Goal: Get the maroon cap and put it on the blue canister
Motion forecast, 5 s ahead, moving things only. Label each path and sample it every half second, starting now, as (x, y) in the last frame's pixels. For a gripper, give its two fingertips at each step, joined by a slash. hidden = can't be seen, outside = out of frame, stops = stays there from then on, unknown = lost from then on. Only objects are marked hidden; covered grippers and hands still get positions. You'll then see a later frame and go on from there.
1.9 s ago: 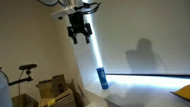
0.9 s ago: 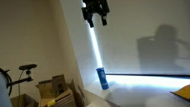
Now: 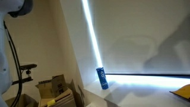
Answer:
gripper: outside outside/(180, 18) outside outside outside outside outside outside outside outside outside

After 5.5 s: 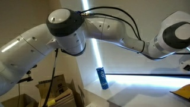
maroon cap: hidden hidden hidden hidden hidden hidden (184, 47) (164, 45) (144, 43) (130, 42) (129, 41)
gripper: outside outside outside outside outside outside outside (162, 27)/(161, 27) (141, 32)/(141, 32) (130, 32)/(129, 32) (148, 27)/(147, 27)

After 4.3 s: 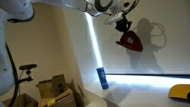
maroon cap: (131, 42) (129, 41) (128, 40) (126, 39) (115, 43) (105, 45) (103, 49) (102, 54) (100, 57) (96, 63) (98, 68)
gripper: (128, 35)/(128, 35) (148, 27)/(147, 27) (134, 36)/(134, 36) (119, 35)/(119, 36) (105, 38)/(104, 39) (101, 42)/(100, 42) (98, 46)/(98, 46) (97, 51)/(97, 51) (96, 53)/(96, 54) (92, 59)/(92, 59) (93, 58)/(93, 58)

